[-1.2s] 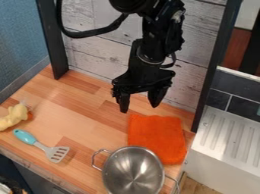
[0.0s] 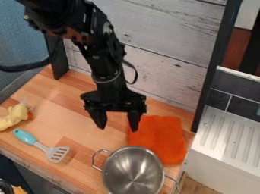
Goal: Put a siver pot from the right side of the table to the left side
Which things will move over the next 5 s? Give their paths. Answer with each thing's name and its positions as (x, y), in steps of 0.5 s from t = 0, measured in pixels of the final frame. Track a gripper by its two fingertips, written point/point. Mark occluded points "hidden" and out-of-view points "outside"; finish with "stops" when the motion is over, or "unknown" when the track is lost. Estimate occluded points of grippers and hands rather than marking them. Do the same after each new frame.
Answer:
silver pot: (134, 172) (134, 172) (138, 173) (144, 172) (149, 168) (150, 161) (128, 141) (99, 119) (88, 111) (77, 103) (66, 95)
orange cloth: (156, 139) (156, 139) (156, 139) (156, 137) (155, 134) (154, 132) stops
black robot gripper: (102, 129)/(134, 131) (111, 142)/(141, 149) (119, 152)/(145, 162) (121, 156)/(139, 163) (123, 156)/(134, 160) (121, 154)/(126, 155) (100, 140)/(106, 139) (73, 125)/(79, 122) (65, 120)/(71, 117) (56, 116)/(62, 112) (48, 111)/(53, 107)

